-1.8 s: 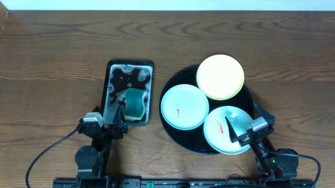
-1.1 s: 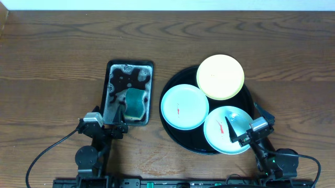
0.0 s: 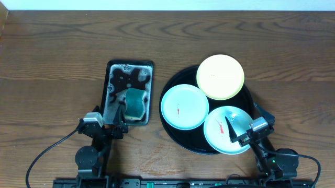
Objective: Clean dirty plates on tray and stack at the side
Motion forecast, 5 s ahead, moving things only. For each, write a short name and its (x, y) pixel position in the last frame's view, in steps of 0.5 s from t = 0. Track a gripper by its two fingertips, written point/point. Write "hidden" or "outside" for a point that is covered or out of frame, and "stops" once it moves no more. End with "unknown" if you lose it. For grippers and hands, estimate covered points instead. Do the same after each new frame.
green and yellow sponge: (135, 104) (135, 104) (135, 104) (135, 104) (135, 104) (135, 105) (135, 104) (138, 102) (141, 99) (152, 96) (174, 100)
robot's left gripper: (99, 107)/(120, 106) (109, 104)/(129, 107) (104, 97)/(126, 96) (109, 102)/(129, 97) (124, 106)/(140, 104) (136, 108)/(138, 107) (128, 105)/(141, 103) (133, 108)/(134, 108) (131, 96)/(132, 96) (154, 98)/(155, 98) (179, 99)/(180, 99)
robot's right gripper: (226, 117)/(252, 104) (221, 121)/(245, 104) (227, 108)/(252, 90) (218, 90)/(239, 84) (217, 92)/(237, 87) (217, 92)/(236, 88) (217, 92)/(236, 89) (214, 97)/(233, 93) (208, 102)/(222, 100) (206, 105)/(208, 105) (206, 106)/(206, 106)

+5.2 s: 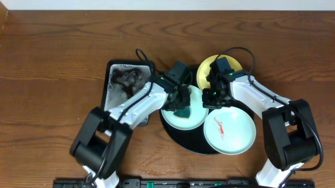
green and yellow sponge: (183, 104) (173, 105) (181, 106) (189, 107) (189, 105) (177, 101) (165, 96) (146, 101) (126, 109) stops
light blue plate: (185, 107) (185, 107) (185, 106) (185, 106) (185, 106) (184, 106) (184, 106) (188, 102) (193, 96) (187, 96) (184, 99)
light blue plate: (230, 131) (230, 131) (229, 132) (227, 134) (226, 135) (226, 135) (225, 135) (226, 135) stops
robot's left gripper: (182, 105)/(183, 105) (168, 108)/(170, 108) (177, 99)/(179, 99) (195, 106)/(196, 106) (179, 111)/(180, 111) (165, 103)/(166, 103) (160, 93)/(161, 93) (126, 90)/(127, 90) (119, 102)/(127, 99) (111, 106)/(131, 100) (111, 107)/(131, 100)
robot's right gripper: (206, 106)/(206, 106) (207, 107)/(207, 107) (207, 109)/(207, 109) (207, 109)/(207, 109) (207, 109)/(207, 109) (206, 109)/(206, 109) (206, 109)/(206, 109) (215, 98)/(215, 98) (216, 89)/(216, 89) (207, 91)/(207, 91) (201, 95)/(201, 95)

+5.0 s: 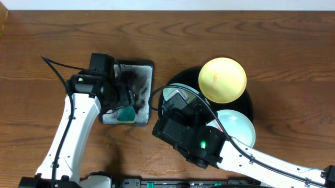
light blue plate: (184, 99) (184, 99) (184, 99) (183, 99) (219, 81) (300, 87) (286, 102) stops
yellow plate: (222, 80) (222, 80) (222, 80) (222, 80) hidden (222, 80) (222, 80) (222, 80) (221, 80) (216, 82) (199, 93)
robot's right gripper: (201, 95)/(201, 95) (201, 95)/(201, 95) (201, 95)/(201, 95) (200, 95)/(200, 95) (247, 78)/(247, 78) (323, 103)/(323, 103) (304, 110)/(310, 118) (261, 79)/(274, 83) (243, 74)/(253, 75) (242, 78)/(242, 78) (216, 95)/(216, 95)

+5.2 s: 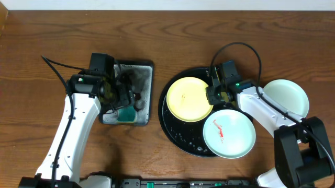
green and yellow sponge: (127, 109) (127, 109) (129, 106) (142, 92) (158, 87) (178, 97) (185, 102) (185, 101) (194, 104) (182, 102) (169, 95)
light blue plate: (229, 134) (229, 134) (229, 134) (229, 134) (229, 134) (231, 134) (230, 135) (227, 137) (226, 138) stops
robot's left gripper: (111, 107)/(132, 100) (116, 107)/(133, 102) (126, 110)/(127, 109) (122, 93)/(124, 93) (168, 81)/(169, 81) (191, 101)/(192, 101) (174, 104)/(175, 104) (183, 99)/(184, 99) (199, 107)/(200, 107) (171, 103)/(172, 102) (170, 93)/(171, 93)
robot's right gripper: (209, 94)/(214, 93) (212, 84)/(223, 81) (212, 92)/(220, 90) (213, 97)/(221, 96) (211, 101)/(212, 101) (211, 100)/(211, 100) (211, 100)/(211, 100) (211, 102)/(211, 102) stops

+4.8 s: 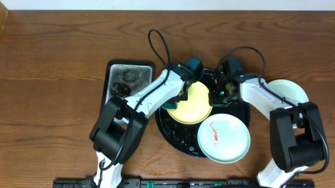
green and yellow sponge: (172, 98) (165, 90) (129, 99) (127, 108) stops
yellow plate: (189, 102) (189, 102) (199, 100) (202, 92) (200, 89) (198, 87) (198, 87) (198, 87) (198, 87) (197, 88) (218, 86)
robot's left gripper: (167, 97)/(168, 97) (161, 89)/(162, 89) (126, 96)/(127, 96) (113, 94)/(129, 90) (103, 103)/(126, 96) stops
robot's right gripper: (210, 102)/(210, 102) (211, 102)/(211, 102) (221, 98)/(221, 98) (225, 85)/(225, 85) (220, 85)/(220, 85) (217, 86)/(217, 86) (217, 85)/(217, 85) (217, 85)/(217, 85) (217, 85)/(217, 85) (217, 85)/(217, 85) (237, 83)/(237, 83)

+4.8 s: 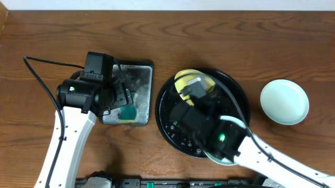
yellow plate: (195, 89) (251, 83) (289, 104) (285, 101) stops
light blue plate: (227, 140) (227, 140) (227, 140) (227, 140) (227, 140) (225, 109) (208, 100) (202, 105) (201, 108) stops
robot's left gripper: (103, 103)/(126, 96) (103, 103)/(126, 96) (103, 103)/(126, 96) (103, 103)/(126, 96) (103, 103)/(126, 96) (103, 103)/(126, 96) (103, 103)/(126, 96) (103, 101)/(127, 95) (105, 101)/(127, 93) (124, 108)/(132, 107) (128, 107)/(129, 106)
robot's right gripper: (217, 86)/(217, 86) (274, 87)/(274, 87) (307, 116)/(310, 121) (279, 104)/(290, 114) (249, 126)/(260, 131) (247, 126)/(247, 126) (230, 102)/(230, 102) (222, 108)/(231, 107) (223, 92)/(232, 91) (223, 94)/(232, 93) (224, 96)/(232, 95)

